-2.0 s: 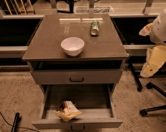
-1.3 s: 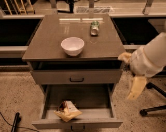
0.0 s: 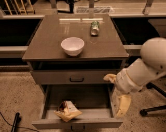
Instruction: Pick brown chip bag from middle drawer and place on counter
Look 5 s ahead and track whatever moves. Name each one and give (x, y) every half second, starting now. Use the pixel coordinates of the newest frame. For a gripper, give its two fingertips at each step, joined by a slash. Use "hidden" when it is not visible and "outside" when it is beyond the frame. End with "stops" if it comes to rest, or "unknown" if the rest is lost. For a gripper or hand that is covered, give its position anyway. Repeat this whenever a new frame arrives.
brown chip bag: (67, 111) (67, 111) (67, 111) (67, 111) (67, 111) (67, 111) (67, 111) (66, 109) (65, 106) (64, 104) (66, 105)
robot gripper: (104, 79)/(117, 117) (96, 84)/(106, 122) (89, 91)/(95, 127) (85, 94)/(86, 128) (85, 90)/(82, 123) (77, 92)/(76, 125) (71, 94)/(71, 121) (67, 97)/(67, 113) (66, 101)/(65, 106) (64, 102)/(64, 105) (68, 103)/(68, 106)

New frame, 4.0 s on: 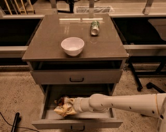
brown chip bag: (65, 106) (64, 104) (66, 105) (69, 106) (70, 106) (66, 94) (56, 79) (45, 60) (38, 37) (38, 22) (38, 17)
robot gripper: (66, 101)/(65, 106) (64, 102)/(64, 105) (68, 103)/(68, 106) (74, 103)/(74, 107) (77, 103)/(77, 107) (72, 89)/(72, 94) (63, 69)/(63, 75) (50, 45)/(52, 53) (39, 18)/(42, 28) (39, 5)/(42, 14) (39, 1)/(42, 10)

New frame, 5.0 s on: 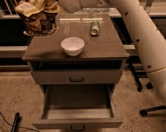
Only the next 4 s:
brown chip bag: (38, 17) (40, 14) (46, 13) (52, 14) (57, 17) (58, 19) (61, 23) (62, 27) (62, 27)
robot gripper: (39, 1)/(42, 10) (42, 0)/(44, 6) (48, 0)/(50, 6) (53, 1)/(55, 7) (57, 5)/(58, 10) (59, 4)/(60, 13) (62, 0)/(64, 20) (66, 0)/(70, 26) (69, 0)/(72, 25)

